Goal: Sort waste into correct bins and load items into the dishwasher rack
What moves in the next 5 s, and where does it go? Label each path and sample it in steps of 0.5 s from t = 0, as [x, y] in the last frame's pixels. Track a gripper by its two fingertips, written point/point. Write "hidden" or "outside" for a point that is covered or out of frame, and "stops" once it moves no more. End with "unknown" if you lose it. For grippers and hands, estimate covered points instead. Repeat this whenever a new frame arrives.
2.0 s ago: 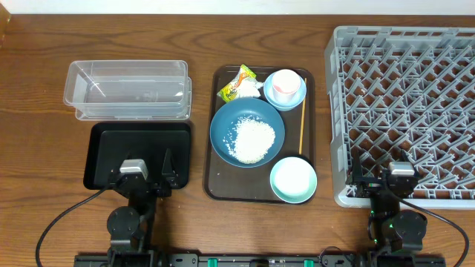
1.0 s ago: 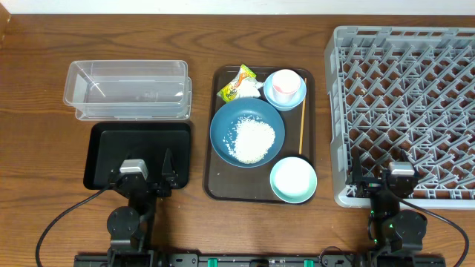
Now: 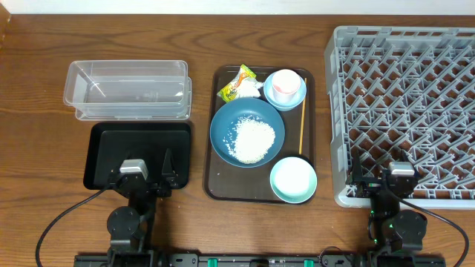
robot's left gripper: [132, 153]/[169, 150] [132, 153]/[169, 150] [132, 153]/[169, 150] [132, 153]/[169, 150] [132, 153]/[169, 150] [179, 158]/[198, 160] [192, 157]/[206, 171] [169, 141]/[200, 137] [212, 149]/[248, 154] [247, 130]/[285, 138] [258, 133]/[292, 142]

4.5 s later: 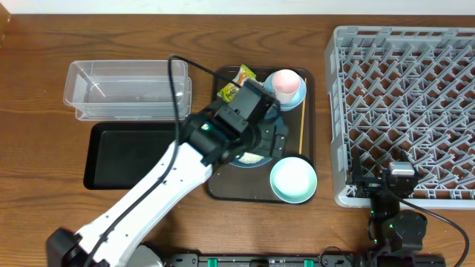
large blue plate: [247, 132] [247, 132] [247, 132] [247, 132] [247, 132] [248, 132] [243, 133] [231, 129] [202, 129] [186, 131] [180, 133]
pile of white rice: [252, 140] [252, 140] [252, 140] [252, 140] [252, 140] [252, 140] [249, 140] [232, 136] [194, 143] [174, 145] [171, 145]
robot's left gripper: [247, 130]/[285, 138] [258, 133]/[292, 142] [267, 129]/[296, 137] [274, 129]/[295, 135] [275, 134]/[289, 137] [282, 137]/[284, 138] [280, 138]/[281, 138] [271, 132]/[272, 132] [234, 118]/[235, 118] [211, 110]/[212, 110] [197, 108]/[198, 108]

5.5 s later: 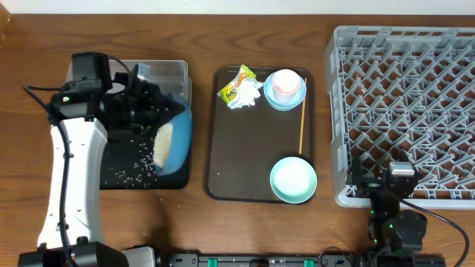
large blue plate: [172, 135] [166, 138] [155, 141] [148, 134] [142, 137] [142, 142] [139, 142] [132, 139] [125, 136] [160, 130] [200, 137]
pile of white rice: [163, 147] [155, 154] [152, 158] stops
robot's left gripper: [182, 108]/[182, 108] [165, 108]/[165, 108] [142, 117]/[142, 117] [137, 111]/[137, 111] [124, 114]/[123, 113] [127, 119]/[126, 118] [126, 119]/[126, 118] [121, 134]/[121, 133] [120, 117]/[120, 117] [167, 122]/[167, 122] [233, 139]/[234, 139]

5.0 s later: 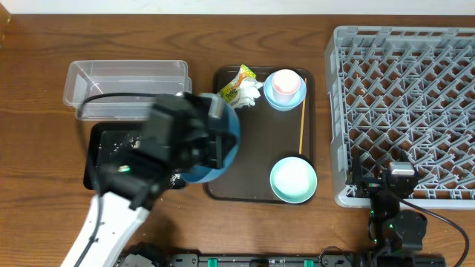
large blue plate: [203, 138] [235, 139] [242, 144] stops
robot's left gripper: [236, 139]/[236, 139] [276, 142]/[277, 142] [272, 144]/[282, 146] [252, 130]/[275, 133] [189, 102]/[223, 98] [132, 107]/[168, 91] [77, 174]/[97, 136] [91, 179]/[110, 143] stops
robot's right gripper: [357, 150]/[399, 151] [357, 150]/[399, 151] [357, 150]/[399, 151] [357, 150]/[399, 151] [357, 150]/[399, 151] [357, 150]/[399, 151] [357, 150]/[399, 151] [347, 151]/[388, 147] [328, 178]/[338, 155] [313, 167]/[337, 168] [273, 190]/[307, 174]

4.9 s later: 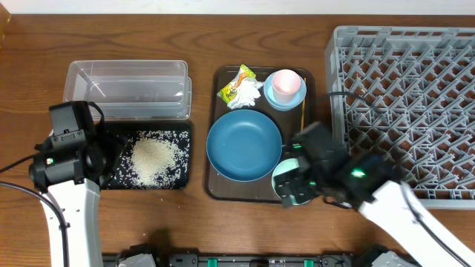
mint green bowl: [295, 181] [295, 181] [295, 181] [295, 181] [322, 155] [365, 113] [402, 68] [399, 62] [402, 73] [402, 83] [401, 85]
robot's right gripper: [276, 189]/[311, 175] [274, 192]/[295, 182] [265, 193]/[280, 186] [271, 191]/[277, 188] [282, 192]/[282, 192] [345, 115]/[345, 115] [412, 59]/[412, 59] [393, 62]/[393, 62] [410, 71]/[410, 74] [447, 82]/[450, 95] [433, 66]/[452, 85]

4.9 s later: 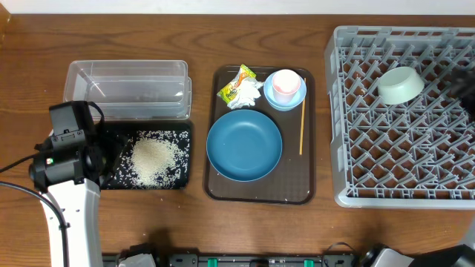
large blue plate: [244, 145] [244, 145] [244, 145] [244, 145] [244, 145] [244, 145] [244, 145] [244, 145] [244, 145] [282, 99] [410, 72]
robot's right gripper: [448, 68]/[465, 87] [413, 67]/[419, 72] [391, 73]/[391, 73] [416, 79]/[416, 79] [394, 61]/[404, 66] [257, 112]/[284, 101] [208, 176]/[227, 150] [217, 180]/[226, 169] [220, 173]/[220, 173] [257, 100]/[257, 100] [451, 44]/[451, 44]

